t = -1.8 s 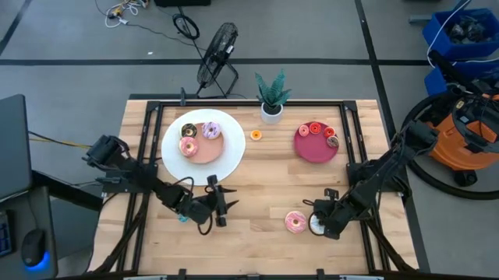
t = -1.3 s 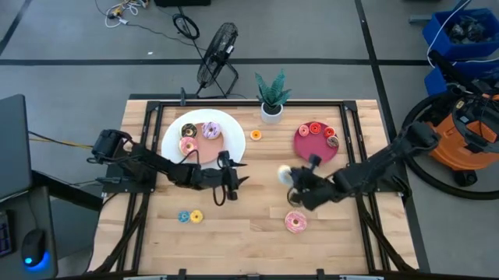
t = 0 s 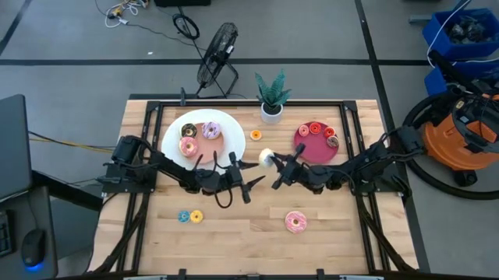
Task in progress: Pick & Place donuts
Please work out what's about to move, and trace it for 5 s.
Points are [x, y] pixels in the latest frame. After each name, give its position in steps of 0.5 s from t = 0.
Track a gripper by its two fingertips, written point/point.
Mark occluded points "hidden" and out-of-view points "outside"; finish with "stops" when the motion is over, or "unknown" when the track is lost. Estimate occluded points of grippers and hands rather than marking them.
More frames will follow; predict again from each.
white donut with blue sprinkles: [267, 158] [263, 165] [256, 164] [211, 145] [213, 142] [216, 138] [215, 137] [214, 138] [212, 138] stops
robot's left gripper: [260, 164]/[265, 176] [259, 161]/[263, 170] [253, 168]/[253, 169] [212, 149]/[212, 150] [212, 140]/[212, 141] [215, 143]/[216, 144] [214, 141]/[216, 142] [211, 141]/[215, 147] [209, 140]/[213, 146] [198, 132]/[203, 139] [195, 132]/[200, 139]
robot's right gripper: [268, 153]/[268, 152] [264, 164]/[264, 163] [269, 164]/[272, 156] [276, 183]/[279, 171] [275, 186]/[278, 175] stops

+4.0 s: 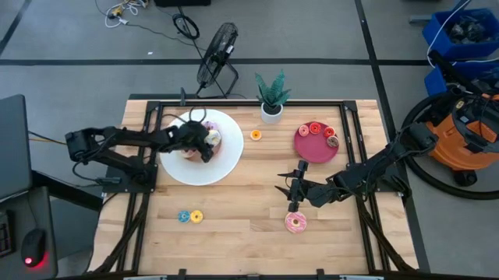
small blue donut: [183, 216] hidden hidden hidden hidden [183, 216] [184, 216] [184, 216] hidden [225, 191] [238, 183]
robot's left gripper: [209, 140]/[213, 146] [198, 132]/[203, 139] [195, 132]/[200, 139] [200, 199]/[201, 205] [179, 211]/[181, 216] [181, 210]/[183, 215] [179, 206]/[185, 216] [182, 208]/[185, 215] [181, 211]/[181, 211] [214, 193]/[214, 193] [238, 178]/[238, 178]
robot's right gripper: [275, 186]/[278, 175] [275, 189]/[277, 178] [277, 189]/[280, 178] [276, 190]/[278, 179] [275, 190]/[277, 179] [275, 190]/[277, 179] [275, 191]/[277, 180] [275, 192]/[277, 180] [275, 192]/[277, 180] [267, 203]/[266, 192] [253, 192]/[255, 181]

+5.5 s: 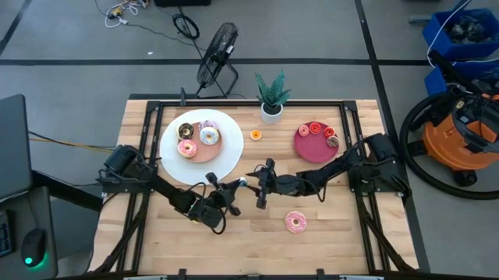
robot's left gripper: [240, 180]/[240, 181] [240, 181]/[242, 184] [230, 177]/[236, 187] [230, 179]/[235, 188] stops
robot's right gripper: [243, 185]/[246, 175] [248, 183]/[248, 182] [312, 148]/[312, 148] [318, 148]/[318, 148] [306, 141]/[306, 141] [304, 138]/[303, 138] [299, 138]/[298, 137] [303, 137]/[295, 131] [299, 135]/[294, 131] [300, 133]/[299, 133] [298, 139]/[298, 139]

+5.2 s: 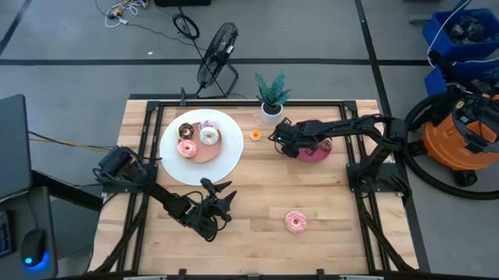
pink donut with white stripes: [296, 222] [296, 222] [296, 222] [296, 222] [296, 222] [296, 222] [296, 222] [296, 222] [290, 205] [284, 188] [279, 177]
robot's left gripper: [231, 182]/[236, 190] [231, 182]/[236, 190] [235, 182]/[238, 192] [253, 151]/[254, 159] [253, 138]/[255, 148] [255, 142]/[256, 152] [257, 150]/[258, 159] [260, 168]/[260, 178] [268, 182]/[269, 193] [272, 170]/[274, 180] [272, 171]/[273, 177]
robot's right gripper: [296, 136]/[294, 134] [295, 134]/[291, 125] [282, 181]/[281, 170] [289, 195]/[290, 188] [290, 200]/[291, 195] [294, 222]/[293, 215] [296, 219]/[294, 205] [294, 219]/[293, 211] [283, 180]/[284, 178] [283, 173]/[284, 171] [281, 175]/[281, 173]

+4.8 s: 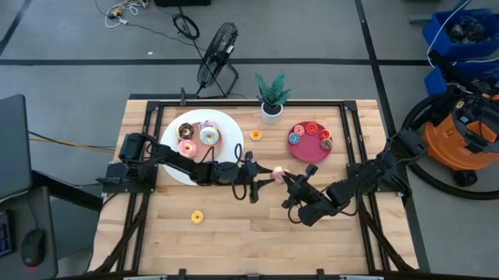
pink donut with white stripes: [279, 176] [278, 179] [276, 180] [257, 170] [207, 146] [207, 145] [209, 144] [208, 144] [206, 145] [206, 146] [201, 146]
robot's left gripper: [273, 171]/[274, 179] [273, 172]/[274, 180] [273, 175]/[274, 184] [254, 171]/[255, 172] [205, 152]/[205, 152] [205, 145]/[205, 146] [205, 143]/[206, 146] [202, 139]/[206, 146] [200, 140]/[201, 142] [201, 142]/[201, 142] [195, 142]/[195, 143]
robot's right gripper: [281, 173]/[282, 172] [281, 179]/[282, 178] [280, 179]/[281, 178] [282, 188]/[287, 179] [285, 194]/[289, 184] stops

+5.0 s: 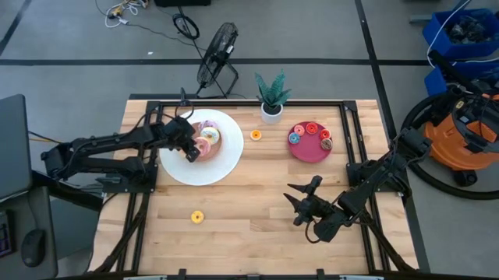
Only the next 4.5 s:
pink donut with white stripes: [201, 146] [204, 149] [209, 152] [211, 152] [211, 152] [211, 149] [202, 147] [197, 147] [201, 145] [204, 146]
robot's left gripper: [195, 142]/[195, 143] [188, 137]/[194, 144] [184, 171]/[186, 179] [206, 173]/[207, 180] [211, 148]/[214, 158] [212, 151]/[213, 152] [196, 145]/[197, 145] stops
robot's right gripper: [284, 194]/[288, 185] [280, 196]/[283, 186] [277, 196]/[279, 186] stops

